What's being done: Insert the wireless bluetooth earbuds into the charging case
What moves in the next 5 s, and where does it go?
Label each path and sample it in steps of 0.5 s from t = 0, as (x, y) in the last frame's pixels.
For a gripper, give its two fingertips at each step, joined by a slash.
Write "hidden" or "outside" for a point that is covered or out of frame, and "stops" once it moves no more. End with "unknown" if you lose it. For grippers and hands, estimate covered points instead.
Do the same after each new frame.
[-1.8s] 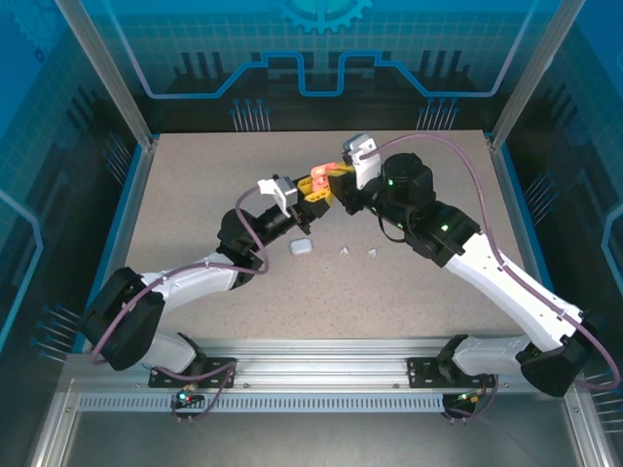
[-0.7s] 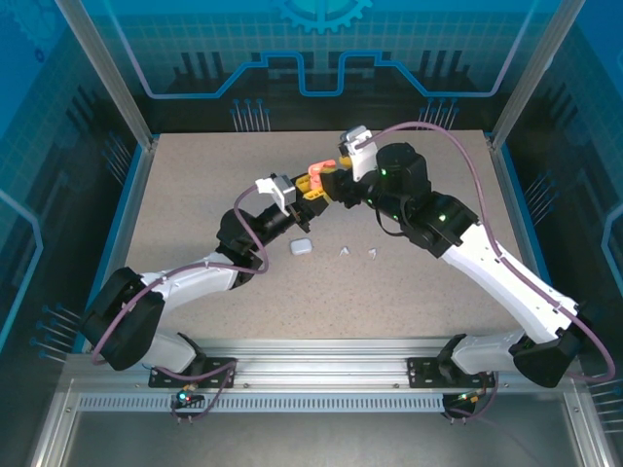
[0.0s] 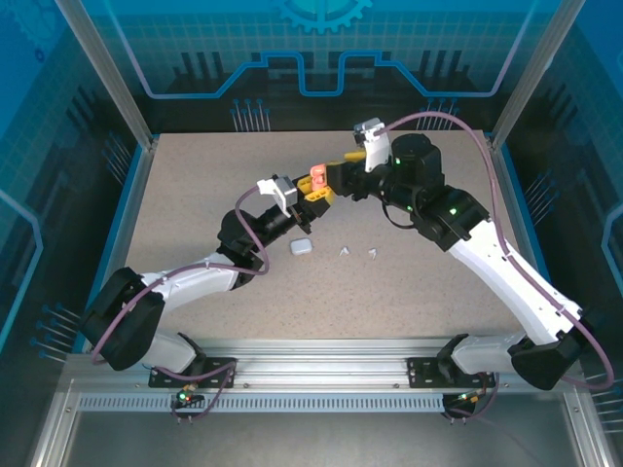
pink charging case: (325, 179) (325, 179) (326, 178) (324, 181) (323, 181) hidden (311, 203) (309, 203) hidden hidden hidden
robot's left gripper: (327, 179)/(332, 185) (327, 179)/(332, 186) (329, 181)/(333, 187) (325, 177)/(331, 182) (323, 177)/(328, 179) (319, 194)/(323, 192) (313, 206)/(317, 202) (287, 209)/(304, 192) (233, 198)/(250, 175) (216, 200)/(231, 176) (223, 202)/(240, 181)
robot's right gripper: (328, 166)/(346, 158) (335, 126)/(353, 121) (315, 143)/(327, 142) (330, 164)/(340, 162) (360, 169)/(374, 170) (361, 191)/(375, 193) (352, 202)/(368, 204) (318, 219)/(342, 219) (292, 238)/(316, 235) (291, 247)/(313, 243) (292, 249)/(313, 244)

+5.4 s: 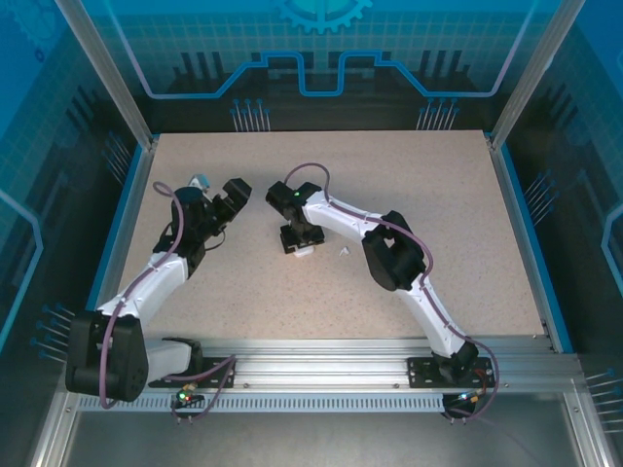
white charging case: (303, 248) (305, 237) (308, 225) (305, 223) (304, 224) (305, 225) (308, 222) (315, 212) (320, 203) stops
robot's left gripper: (230, 207)/(247, 186) (254, 241)/(272, 222) (279, 239)/(295, 228) (296, 235)/(307, 229) (297, 230)/(307, 224) (300, 230)/(304, 227) (303, 229)/(306, 226) (306, 207)/(309, 205) (317, 206)/(319, 206) (316, 209)/(318, 208) (316, 203)/(318, 203)
robot's right gripper: (293, 251)/(311, 246) (299, 235)/(317, 235) (302, 219)/(318, 225) (296, 218)/(311, 226) (295, 221)/(311, 229) (296, 223)/(311, 231) (303, 199)/(321, 212) (347, 196)/(363, 207) (333, 197)/(346, 200) (323, 202)/(335, 205) (338, 210)/(349, 215)

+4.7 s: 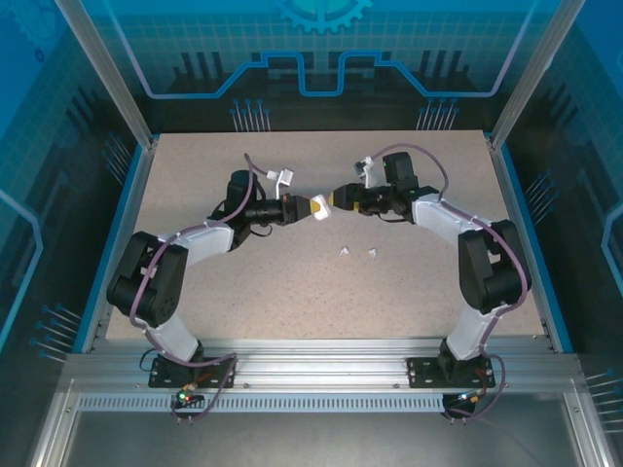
white charging case: (320, 207) (321, 202) (320, 202) (321, 203) (322, 198) (320, 197) (314, 206) (316, 209) (311, 211) (304, 200) (297, 176)
robot's left gripper: (316, 209)/(318, 208) (316, 204)/(318, 203) (317, 204)/(319, 204) (317, 205)/(319, 204) (313, 207)/(321, 205) (306, 188)/(316, 190) (310, 207)/(315, 207) (312, 211)/(315, 210) (313, 212)/(315, 212) (298, 197)/(302, 199) (291, 174)/(297, 176)
robot's right gripper: (330, 201)/(341, 204) (345, 207)/(355, 211) (327, 206)/(333, 207) (327, 208)/(328, 209) (329, 207)/(329, 207) (331, 198)/(331, 198) (324, 209)/(324, 209) (323, 209)/(323, 209) (322, 208)/(329, 204) (339, 214)/(353, 215) (340, 242)/(355, 247)

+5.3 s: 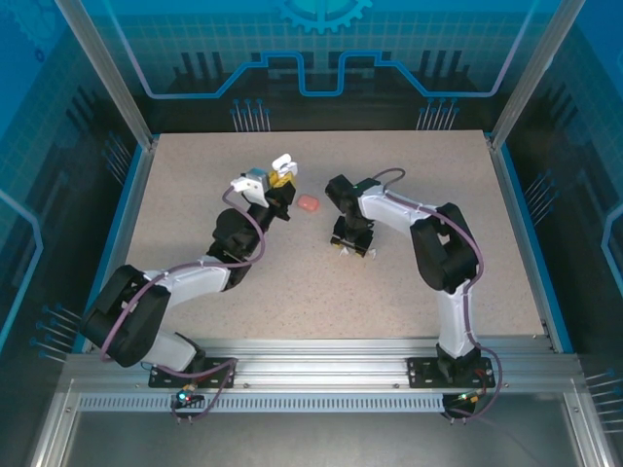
white charging case: (285, 167) (283, 170) (286, 172) (288, 174) (293, 177) (310, 173) (328, 161) stops
robot's left gripper: (283, 172)/(289, 174) (281, 175)/(288, 177) (281, 175)/(287, 177) (282, 176)/(288, 178) (291, 181)/(296, 185) (303, 177)/(308, 182) (326, 167)/(332, 172) (325, 159)/(332, 165) stops
robot's right gripper: (341, 247)/(356, 253) (338, 248)/(351, 255) (339, 249)/(349, 254) (342, 250)/(346, 252) (347, 226)/(351, 227) (354, 160)/(357, 161) (338, 144)/(342, 143) (334, 152)/(337, 151) (330, 154)/(333, 153) (328, 158)/(331, 157) (327, 161)/(333, 160)

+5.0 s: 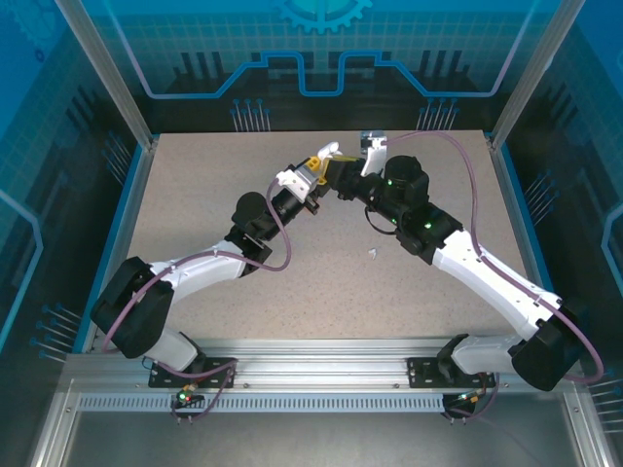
white charging case: (329, 158) (329, 158) (327, 162) (326, 167) (325, 175) (325, 176) (325, 177) (313, 177) (303, 175) (294, 174) (294, 174)
white earbud: hidden hidden (327, 168) (327, 171) (323, 178) (320, 179) (319, 180) (310, 182) (299, 181) (290, 180) (290, 180)
robot's left gripper: (326, 161)/(332, 166) (326, 161)/(333, 167) (324, 168)/(330, 173) (322, 171)/(328, 177) (321, 178)/(326, 183) (322, 179)/(326, 185) (322, 180)/(326, 186) (310, 181)/(316, 185) (295, 177)/(301, 182) stops
robot's right gripper: (327, 161)/(333, 160) (326, 151)/(342, 151) (332, 146)/(351, 151) (350, 169)/(357, 170) (348, 172)/(353, 173) (326, 182)/(329, 182) (324, 179)/(327, 179) (365, 184)/(378, 187) (360, 234)/(378, 234) (364, 248)/(378, 247) (366, 249)/(377, 248)

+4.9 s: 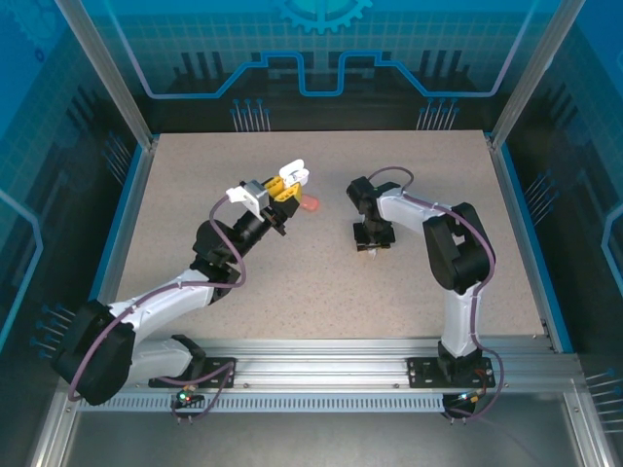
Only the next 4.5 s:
white charging case: (294, 174) (294, 174) (295, 175) (301, 181) (311, 185) (324, 178) (325, 174) stops
white earbud: (290, 180) (290, 180) (291, 181) (297, 186) (306, 190) (318, 181) (320, 177) stops
robot's left gripper: (291, 179)/(297, 184) (291, 179)/(297, 184) (292, 180)/(298, 185) (294, 181)/(300, 186) (308, 192)/(313, 198) (322, 179)/(326, 185) (322, 176)/(327, 182) stops
robot's right gripper: (366, 249)/(377, 248) (366, 249)/(377, 249) (369, 251)/(379, 251) (373, 244)/(378, 244) (372, 172)/(378, 171) (344, 148)/(350, 145) (333, 160)/(338, 156) (332, 164)/(337, 161) (334, 157)/(338, 155) (333, 165)/(337, 162)

